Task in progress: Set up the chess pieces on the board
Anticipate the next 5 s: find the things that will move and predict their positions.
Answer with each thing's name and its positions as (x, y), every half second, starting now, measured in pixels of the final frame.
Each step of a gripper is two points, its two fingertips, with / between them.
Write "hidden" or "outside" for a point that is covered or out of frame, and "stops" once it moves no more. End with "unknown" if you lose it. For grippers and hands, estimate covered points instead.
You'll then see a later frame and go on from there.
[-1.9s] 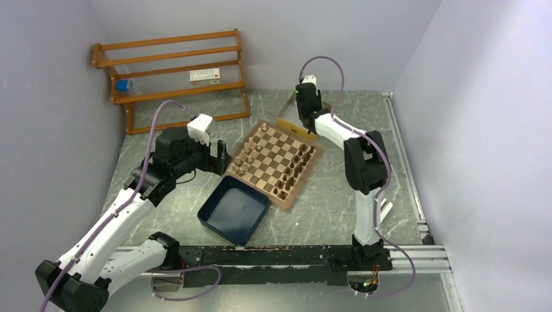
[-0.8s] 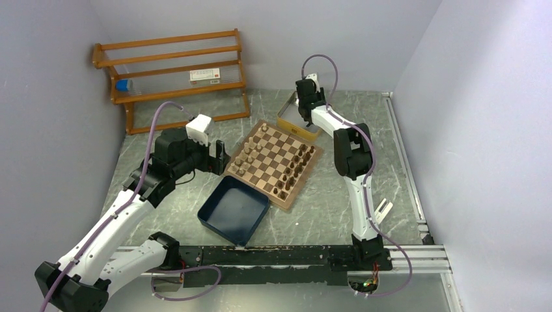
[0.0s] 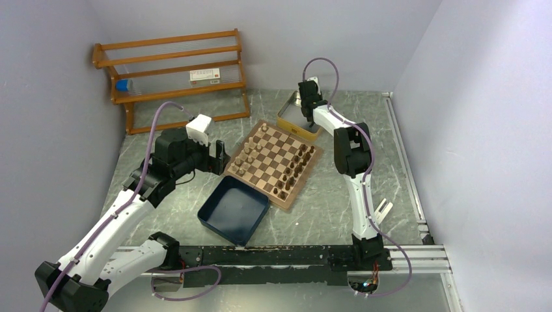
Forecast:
robot's left gripper: (207, 148)/(229, 157) (206, 147)/(229, 156) (204, 147)/(227, 155) (197, 144)/(221, 151) (192, 143)/(217, 149) stops
robot's right gripper: (317, 113)/(321, 112) (316, 111)/(318, 111) (310, 98)/(312, 98) (276, 120)/(278, 119) (271, 125)/(273, 124) (271, 131)/(273, 130) stops

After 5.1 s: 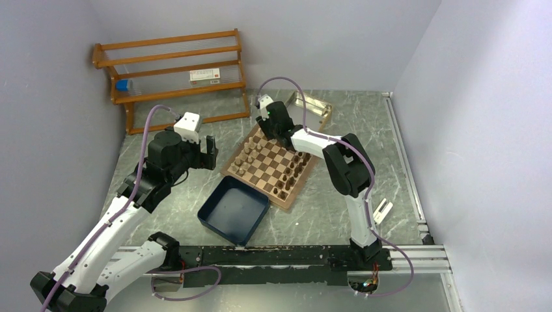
robot's right gripper: (266, 130)/(274, 126) (268, 118)/(278, 112) (306, 108)/(313, 103) (312, 112)/(318, 107) (316, 114)/(321, 109) (320, 114)/(324, 109) (322, 113)/(326, 109) (322, 113)/(325, 110) (323, 112)/(324, 111) (317, 111)/(318, 109) (309, 100)/(311, 99)

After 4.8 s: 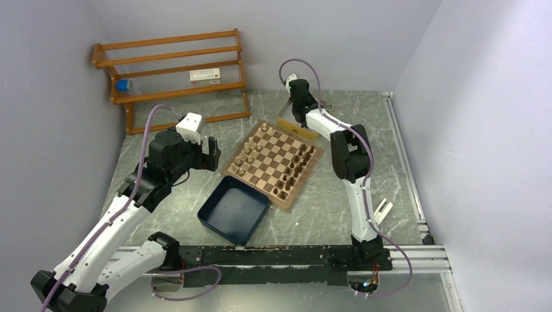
robot's right gripper: (313, 103)/(314, 101) (291, 109)/(293, 108) (273, 144)/(275, 144) (270, 152)/(274, 151) (269, 152)/(274, 151) (270, 152)/(275, 150) (269, 149)/(276, 147) (273, 148)/(274, 138) (276, 157)/(271, 149) (272, 155)/(267, 148) (272, 152)/(268, 147)

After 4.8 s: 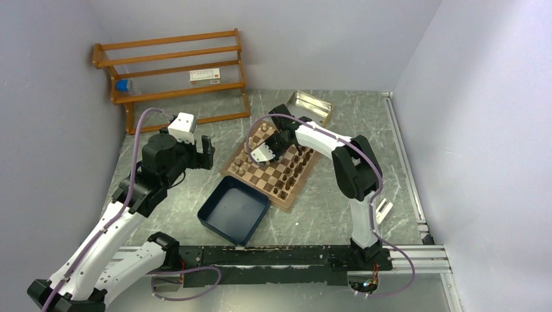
robot's left gripper: (188, 142)/(214, 147) (188, 142)/(214, 147) (188, 142)/(214, 147) (194, 144)/(216, 147) (226, 138)/(240, 139) (254, 135)/(264, 135) (263, 132)/(272, 133) (268, 131)/(276, 131) (271, 134)/(277, 134) (275, 134)/(277, 134) (276, 130)/(277, 130)
robot's right gripper: (272, 152)/(268, 147) (272, 151)/(268, 146) (271, 150)/(269, 147) (273, 150)/(272, 147) (274, 152)/(274, 149) (272, 140)/(273, 137) (273, 138)/(273, 135) (274, 136)/(274, 133) (275, 135)/(275, 133) (276, 135)/(276, 132) (278, 140)/(282, 129)

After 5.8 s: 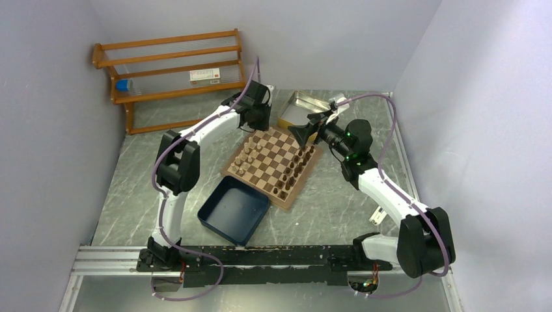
robot's left gripper: (268, 129)/(270, 130) (268, 133)/(269, 133) (268, 135)/(269, 135) (266, 125)/(271, 126) (240, 116)/(246, 116) (220, 138)/(228, 137) (214, 156)/(222, 156) stops
robot's right gripper: (289, 126)/(307, 115) (290, 127)/(309, 117) (291, 127)/(310, 118) (292, 124)/(312, 118) (281, 116)/(289, 112) (263, 132)/(265, 127) (263, 133)/(264, 128) (263, 134)/(264, 130) (263, 133)/(264, 130) (264, 139)/(264, 137) (269, 146)/(268, 140)

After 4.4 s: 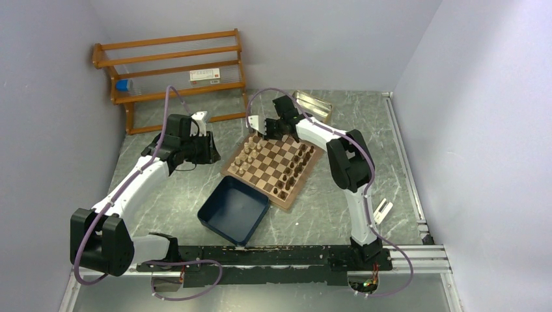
robot's left gripper: (213, 157)/(220, 157) (213, 157)/(220, 157) (213, 157)/(220, 157) (213, 157)/(220, 157) (228, 141)/(235, 140) (251, 133)/(257, 131) (264, 132)/(269, 130) (265, 131)/(269, 129) stops
robot's right gripper: (264, 137)/(264, 136) (268, 146)/(268, 140) (271, 147)/(271, 141) (273, 145)/(273, 142) (278, 151)/(278, 148) (273, 142)/(273, 139) (270, 138)/(271, 134) stops

